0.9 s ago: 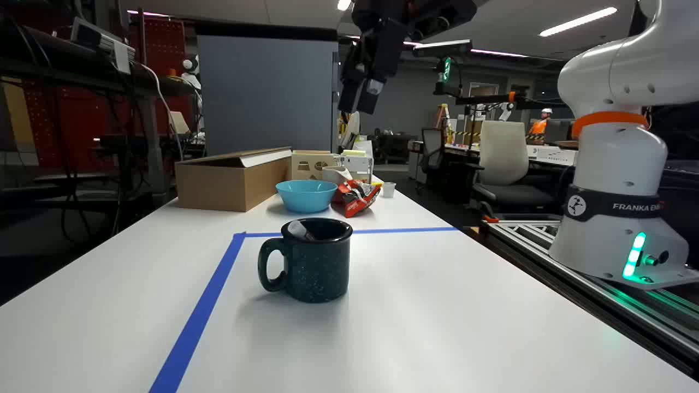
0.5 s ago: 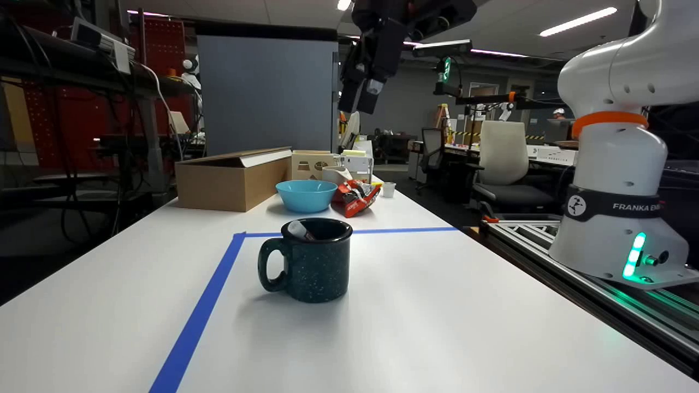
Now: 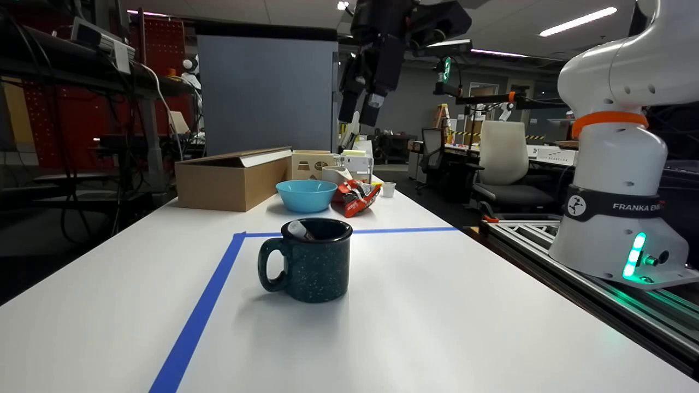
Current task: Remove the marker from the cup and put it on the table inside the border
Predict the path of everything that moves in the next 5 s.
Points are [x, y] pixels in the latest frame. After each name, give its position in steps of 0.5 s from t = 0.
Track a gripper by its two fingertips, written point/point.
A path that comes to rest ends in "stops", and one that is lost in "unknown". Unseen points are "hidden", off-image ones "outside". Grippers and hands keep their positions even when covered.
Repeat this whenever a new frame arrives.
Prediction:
brown and white marker: [313, 252] [313, 252] [313, 252] [313, 252] [313, 252] [313, 252] [312, 252] [311, 251] [311, 223] [311, 189] [321, 199]
gripper: [344, 123]/[364, 127] [326, 155]/[352, 167] [305, 182]/[337, 201] [294, 199]/[327, 220] [292, 219]/[315, 233] [298, 228]/[315, 239] [301, 243]/[312, 249] [299, 242]/[306, 247] [297, 214]/[304, 219] [298, 182]/[306, 186] [304, 191]/[316, 196]

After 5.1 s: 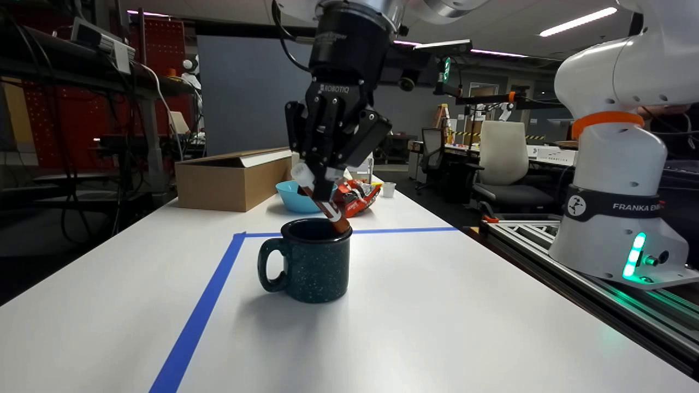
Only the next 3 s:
brown and white marker: [322, 201] [316, 240] [301, 281] [278, 309] [259, 328] [244, 320] [233, 319]
gripper: [306, 196]/[318, 200] [304, 238]/[318, 243] [288, 281]/[302, 285] [266, 299]/[282, 304] [242, 289]/[293, 303] [241, 221]/[295, 238] [287, 168]/[332, 180]

